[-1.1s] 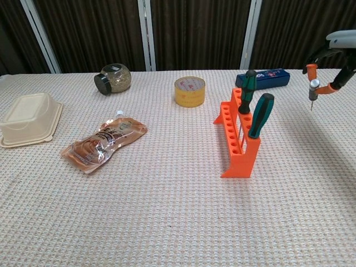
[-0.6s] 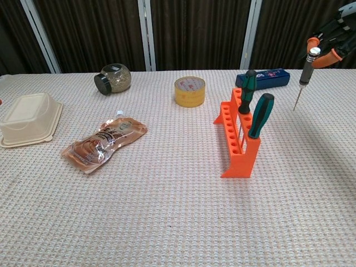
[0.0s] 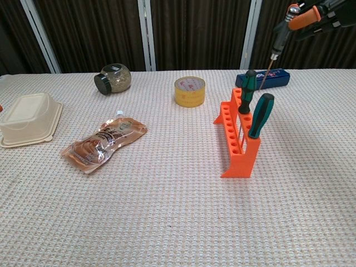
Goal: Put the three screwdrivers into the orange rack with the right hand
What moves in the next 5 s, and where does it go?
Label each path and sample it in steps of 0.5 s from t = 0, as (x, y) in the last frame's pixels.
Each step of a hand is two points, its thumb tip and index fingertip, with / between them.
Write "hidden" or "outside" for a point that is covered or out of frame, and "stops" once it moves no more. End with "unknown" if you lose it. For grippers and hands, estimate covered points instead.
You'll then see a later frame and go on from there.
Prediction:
silver-handled screwdriver: (280, 42) (258, 39) (252, 51) (254, 47) (258, 45) (256, 54) (251, 64) (249, 73) (245, 82) stops
right hand: (290, 26)/(291, 11) (269, 19)/(269, 5) (261, 33)/(263, 20) (262, 28)/(264, 15) (266, 27)/(267, 13) (264, 35)/(266, 22) (258, 46)/(259, 32) (255, 57)/(256, 43) (251, 66)/(253, 52) (248, 66)/(250, 53) (248, 68)/(248, 56)

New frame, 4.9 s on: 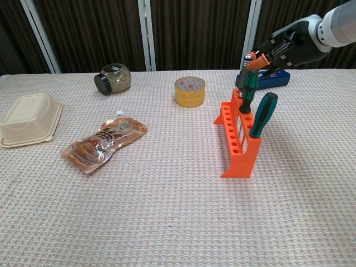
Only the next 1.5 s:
right hand: (248, 68)/(249, 56) (251, 65)/(242, 60) (259, 45)/(247, 40) (287, 16)/(274, 7)

